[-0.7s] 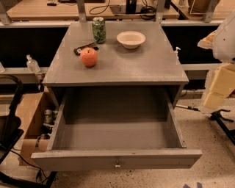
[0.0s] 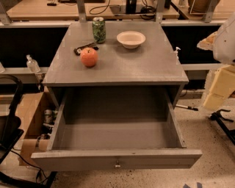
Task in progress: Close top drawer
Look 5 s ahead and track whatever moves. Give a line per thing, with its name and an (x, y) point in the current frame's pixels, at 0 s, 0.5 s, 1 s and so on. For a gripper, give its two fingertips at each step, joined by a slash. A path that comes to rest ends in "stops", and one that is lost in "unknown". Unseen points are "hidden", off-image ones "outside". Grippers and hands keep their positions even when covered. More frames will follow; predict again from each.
gray wooden drawer: (117, 126) (117, 126) (117, 126) (117, 126) (117, 126) (117, 126) (117, 122) (116, 116) (117, 110) (117, 105) (117, 101)
white robot gripper with yellow fingers: (198, 46)/(203, 112) (193, 82)/(196, 127) (188, 118)/(189, 143) (183, 150)/(182, 161) (177, 175)/(177, 181) (173, 171)/(174, 176) (168, 159)/(168, 163) (163, 146)/(164, 150) (161, 136)/(161, 139) (160, 128)/(160, 131) (157, 124)/(157, 127)

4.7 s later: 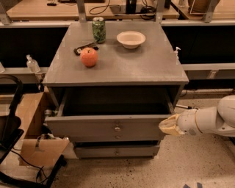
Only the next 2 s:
gray wooden drawer: (117, 102) (117, 101) (116, 99) (117, 97) (117, 91)
white robot gripper with yellow fingers: (159, 124)/(160, 127) (156, 124)/(156, 127) (152, 123)/(153, 126) (150, 121)/(150, 124) (151, 117)/(151, 120)

